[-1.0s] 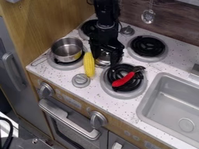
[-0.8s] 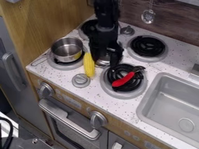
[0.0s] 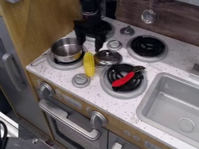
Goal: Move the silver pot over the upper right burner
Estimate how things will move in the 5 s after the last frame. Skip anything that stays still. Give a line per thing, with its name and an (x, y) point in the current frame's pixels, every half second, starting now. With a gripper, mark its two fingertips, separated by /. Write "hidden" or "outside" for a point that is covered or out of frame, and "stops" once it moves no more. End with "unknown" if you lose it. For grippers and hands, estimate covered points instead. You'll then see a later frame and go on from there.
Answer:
silver pot: (66, 50) (65, 51) (64, 51) (58, 52) (59, 53) (70, 51) (82, 50) (94, 53) (104, 51) (113, 50) (125, 48)
black robot gripper: (81, 45)/(97, 51) (70, 52)/(86, 58) (59, 55)/(76, 62) (63, 58)/(70, 64) (70, 60)/(73, 63) (82, 58)/(85, 61) (93, 59)/(96, 62) (106, 63)/(109, 66) (115, 62)/(118, 65) (124, 61)/(127, 64) (134, 60)/(137, 63)

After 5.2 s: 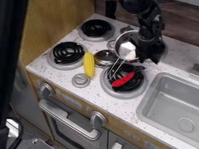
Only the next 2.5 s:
silver pot: (130, 48) (138, 45) (143, 43) (146, 44) (147, 44) (147, 44)
black robot gripper: (138, 60)/(141, 63) (144, 57)/(147, 60) (149, 56)/(151, 59) (152, 55)/(155, 58) (155, 54)/(158, 58) (150, 49)/(161, 62)

